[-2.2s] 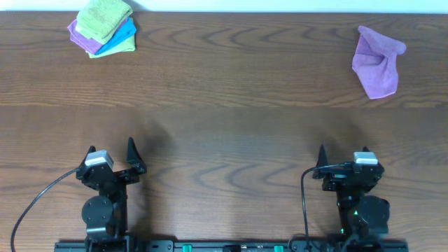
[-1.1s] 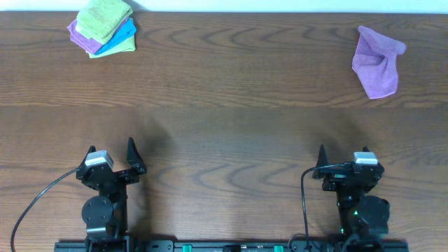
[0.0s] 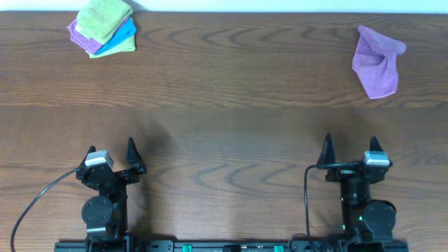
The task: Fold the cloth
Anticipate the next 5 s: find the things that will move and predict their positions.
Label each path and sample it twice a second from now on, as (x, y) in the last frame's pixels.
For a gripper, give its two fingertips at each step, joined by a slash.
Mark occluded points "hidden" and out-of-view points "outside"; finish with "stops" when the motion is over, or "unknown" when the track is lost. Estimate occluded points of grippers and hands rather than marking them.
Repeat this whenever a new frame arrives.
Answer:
purple cloth: (377, 63) (377, 63) (377, 63) (377, 63) (377, 63) (375, 61) (366, 51) (312, 50) (290, 87) (328, 147) (303, 108)
robot's right gripper: (329, 134)/(370, 136) (344, 103)/(382, 113) (368, 62)/(405, 74) (370, 82)/(401, 94) (369, 71)/(395, 82) (378, 70)/(378, 70) (380, 32)/(380, 32) (317, 20)/(317, 20) (292, 70)/(292, 70) (335, 121)/(335, 121) (258, 68)/(258, 68)

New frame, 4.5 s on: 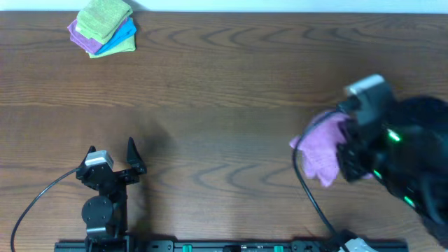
purple cloth: (328, 147) (303, 108) (279, 69) (254, 30) (239, 104) (237, 111) (237, 111) (237, 111) (237, 111) (238, 110) (252, 104)
robot's right gripper: (335, 121)/(335, 121) (258, 68)/(258, 68) (259, 30)/(259, 30) outside (247, 77)/(286, 52) (262, 87)/(299, 69) (266, 87)/(288, 81) (261, 87)/(261, 87) (259, 83)/(259, 83) (257, 82)/(257, 82) (275, 70)/(275, 70)

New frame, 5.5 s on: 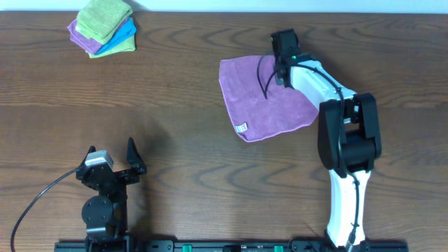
robot's left gripper: (95, 148)/(130, 140) (95, 148)/(130, 140) (95, 148)/(130, 140) (114, 146)/(139, 138) (146, 147)/(167, 145) (193, 151)/(214, 150) (217, 139)/(240, 137) (227, 143)/(248, 140) (230, 144)/(249, 138) (241, 137)/(256, 133) (239, 139)/(249, 136)
robot's right gripper: (295, 69)/(295, 69) (273, 54)/(286, 50) (297, 73)/(312, 68) (317, 121)/(344, 114) (316, 118)/(347, 111) (336, 109)/(367, 106) (373, 132)/(414, 134) (383, 138)/(427, 143) stops

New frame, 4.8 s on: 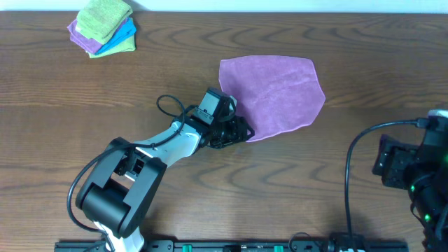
purple cloth: (270, 96) (270, 96) (269, 96) (264, 99) (258, 101) (255, 102) stops
robot's left gripper: (239, 138)/(254, 134) (239, 139)/(246, 137) (238, 141)/(238, 141) (206, 136)/(207, 136) (205, 134)/(205, 134) (205, 134)/(205, 134) (205, 133)/(206, 132) (206, 130)/(206, 130) (204, 124)/(205, 124) (203, 121)/(204, 121) (202, 121)/(202, 121)
robot's right gripper: (382, 136)/(426, 143) (381, 135)/(425, 141) (381, 135)/(425, 141) (346, 143)/(382, 147) (318, 142)/(341, 150) (305, 123)/(321, 132) (296, 111)/(308, 119) (276, 113)/(284, 119) (271, 130)/(275, 140) (258, 139)/(262, 148) (251, 135)/(254, 139)

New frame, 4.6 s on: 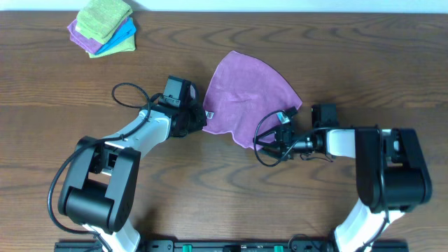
purple cloth: (251, 102) (251, 103) (250, 106) (245, 111) (240, 116) stops
robot's left gripper: (203, 121)/(203, 121) (202, 121)/(202, 121) (198, 129)/(198, 129) (192, 147)/(193, 147) (188, 140)/(188, 140) (194, 144)/(194, 144) (190, 143)/(191, 143) (190, 143)/(191, 143) (190, 143)/(191, 143) (190, 142)/(191, 142) (189, 139)/(189, 139)
robot's right gripper: (254, 141)/(258, 149) (250, 135)/(253, 139) (248, 137)/(256, 141) (261, 138)/(277, 142) (283, 121)/(302, 123) (295, 144)/(318, 145) (276, 169)/(295, 169) (273, 169)/(289, 171) (272, 163)/(285, 165) (268, 155)/(276, 157) (264, 163)/(275, 167)

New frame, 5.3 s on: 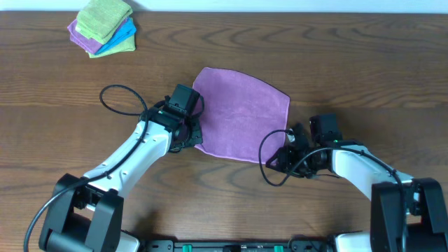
purple cloth: (241, 117) (241, 117) (241, 117) (241, 117) (241, 117) (241, 117) (241, 117) (241, 116) (242, 110) (243, 100) (242, 94)
robot's left gripper: (189, 138)/(189, 138) (189, 138)/(189, 138) (188, 139)/(189, 139) (189, 137)/(189, 137) (189, 137)/(190, 137) (189, 136)/(190, 136) (189, 136)/(190, 136) (189, 136)/(190, 136) (194, 127)/(194, 127) (194, 113)/(195, 113) (186, 90)/(187, 90)
robot's right gripper: (268, 165)/(277, 168) (269, 161)/(281, 165) (289, 148)/(298, 154) (283, 150)/(292, 155) (272, 147)/(279, 152) (264, 154)/(269, 159) (265, 161)/(268, 167) (272, 161)/(272, 161) (279, 145)/(279, 145) (291, 113)/(291, 113) (289, 98)/(289, 98)

